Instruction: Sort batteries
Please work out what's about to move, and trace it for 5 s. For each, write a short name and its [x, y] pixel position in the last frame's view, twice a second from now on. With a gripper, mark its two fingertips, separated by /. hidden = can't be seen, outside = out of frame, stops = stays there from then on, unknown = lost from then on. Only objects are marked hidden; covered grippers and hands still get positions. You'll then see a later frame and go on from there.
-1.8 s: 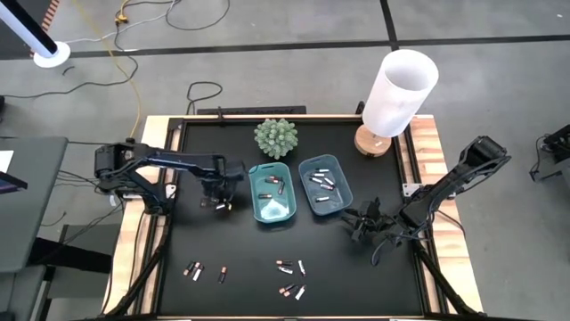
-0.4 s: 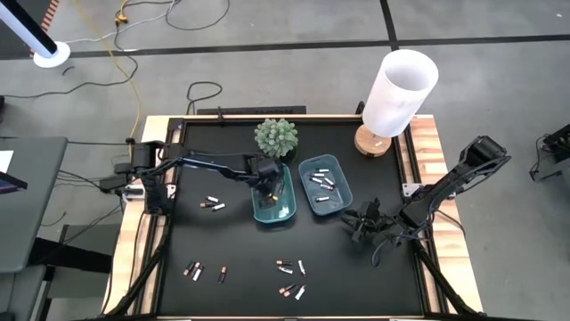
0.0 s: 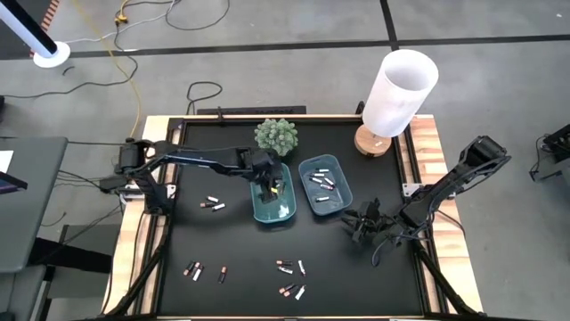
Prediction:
silver and black battery: [212, 199] [212, 199] [212, 199] [212, 199] [212, 199] [213, 200] [213, 197] hidden hidden [322, 189] [321, 188]
left gripper: [268, 197]/[281, 191] [232, 196]/[241, 192] [216, 203]/[225, 199] [207, 212]/[217, 209] [208, 214]/[217, 209] [211, 213]/[216, 209] [210, 208]/[216, 204] [226, 195]/[233, 193] [284, 197]/[290, 194] [320, 195]/[326, 193] [317, 195]/[325, 192]

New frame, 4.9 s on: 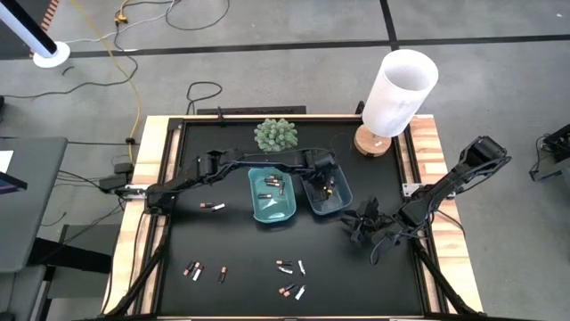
silver and black battery: [322, 189] [319, 180] [318, 174] stops
left gripper: [319, 195]/[327, 193] [304, 192]/[314, 190] [289, 195]/[301, 193] [267, 204]/[277, 202] [221, 210]/[231, 208] [199, 215]/[209, 212] [201, 220]/[211, 217] [207, 220]/[215, 216] [207, 219]/[214, 215] [227, 216]/[233, 213] [254, 213]/[261, 210]

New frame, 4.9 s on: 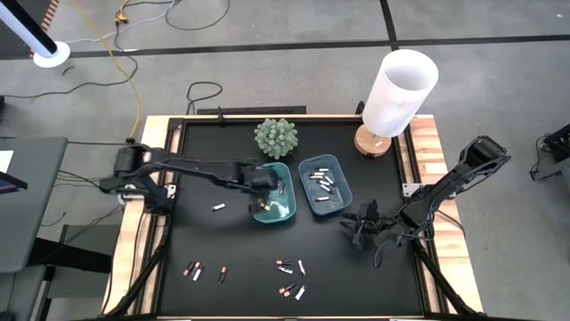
black and copper battery: hidden hidden [268, 204] [269, 204] [277, 196] [280, 192] stops
left gripper: [253, 213]/[259, 210] [260, 211]/[266, 208] [265, 209]/[272, 207] [263, 210]/[273, 207] [249, 206]/[259, 202] [217, 219]/[226, 216] [218, 223]/[227, 219] [218, 226]/[227, 221] [219, 225]/[225, 222] [239, 216]/[245, 213] [289, 203]/[295, 201]

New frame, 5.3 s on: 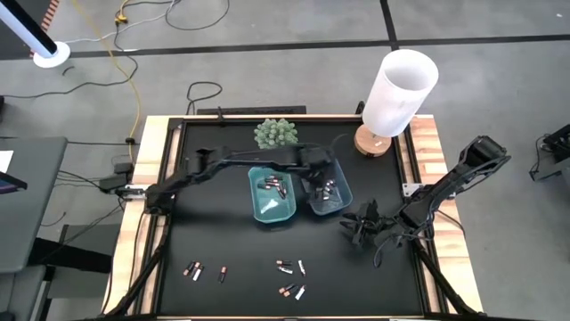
left gripper: [319, 196]/[325, 194] [321, 195]/[327, 194] [316, 193]/[327, 190] [296, 193]/[307, 190] [256, 208]/[265, 204] [214, 229]/[223, 225] [208, 240]/[216, 235] [208, 241]/[217, 235] [212, 242]/[220, 235] [204, 252]/[212, 245] [195, 262]/[204, 255]
right gripper: [344, 215]/[340, 223] [344, 215]/[340, 223] [344, 215]/[340, 223] [344, 215]/[340, 223] [344, 215]/[340, 223] [344, 215]/[340, 223] [344, 215]/[340, 223] [344, 212]/[340, 220] [343, 208]/[339, 215] stops

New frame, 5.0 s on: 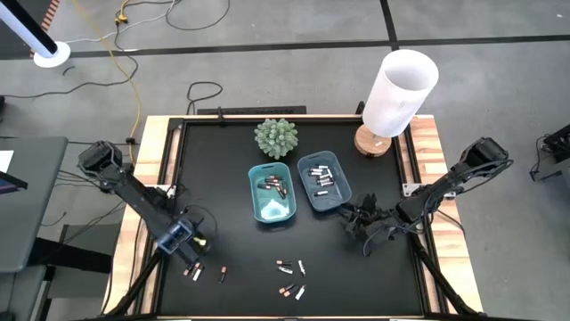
black and copper battery: [189, 268] [189, 268] hidden hidden hidden hidden hidden hidden hidden hidden [277, 208]
left gripper: [194, 263]/[204, 256] [183, 282]/[193, 276] [184, 281]/[194, 278] [186, 280]/[195, 279] [187, 279]/[195, 279] [188, 277]/[194, 278] [186, 273]/[192, 274] [205, 245]/[211, 242] [239, 208]/[245, 205] [258, 203]/[264, 200] [272, 208]/[279, 205]

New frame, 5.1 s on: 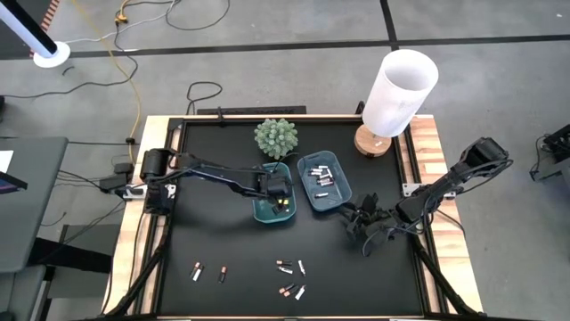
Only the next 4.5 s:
black and copper battery: [277, 208] [275, 202] [272, 197] [270, 192] stops
left gripper: [275, 209]/[281, 206] [262, 221]/[269, 217] [248, 234]/[256, 229] [235, 247]/[244, 240] [213, 276]/[223, 271] [202, 284]/[212, 280] [195, 286]/[206, 282] [197, 284]/[208, 282] stops
right gripper: [343, 203]/[339, 210] [344, 207]/[341, 215] [346, 212]/[343, 219] [347, 216]/[346, 224] [355, 226]/[354, 234] stops

